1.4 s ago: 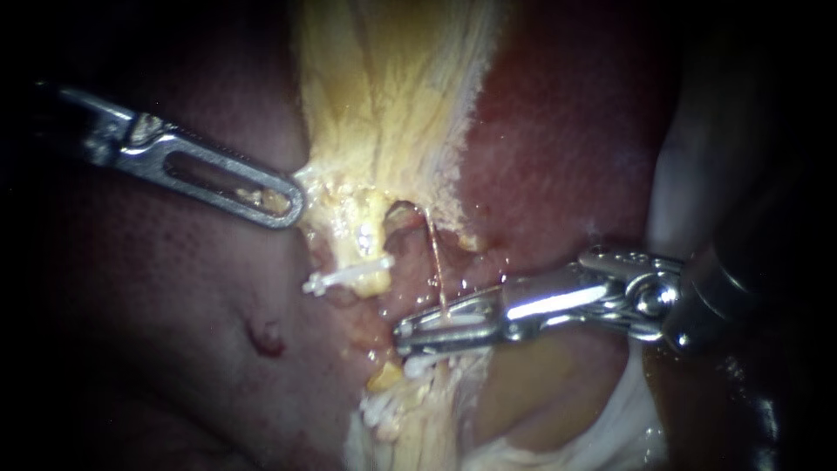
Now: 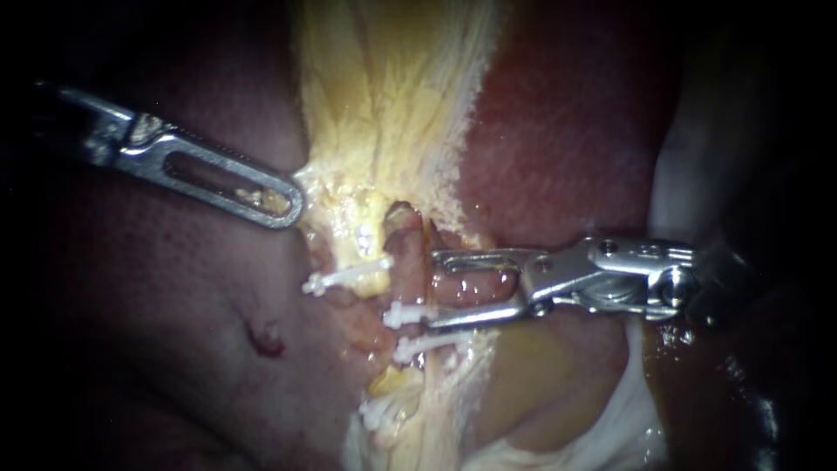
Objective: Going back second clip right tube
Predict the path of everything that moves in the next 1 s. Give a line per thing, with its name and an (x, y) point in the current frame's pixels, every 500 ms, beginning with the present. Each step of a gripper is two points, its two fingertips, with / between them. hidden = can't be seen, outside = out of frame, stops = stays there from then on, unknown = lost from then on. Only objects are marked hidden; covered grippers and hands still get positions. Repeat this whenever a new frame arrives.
left gripper: (302, 209)/(299, 204) (300, 209)/(298, 204) (325, 228)/(323, 222)
right gripper: (433, 258)/(428, 324) (478, 247)/(481, 324) (502, 236)/(508, 316)

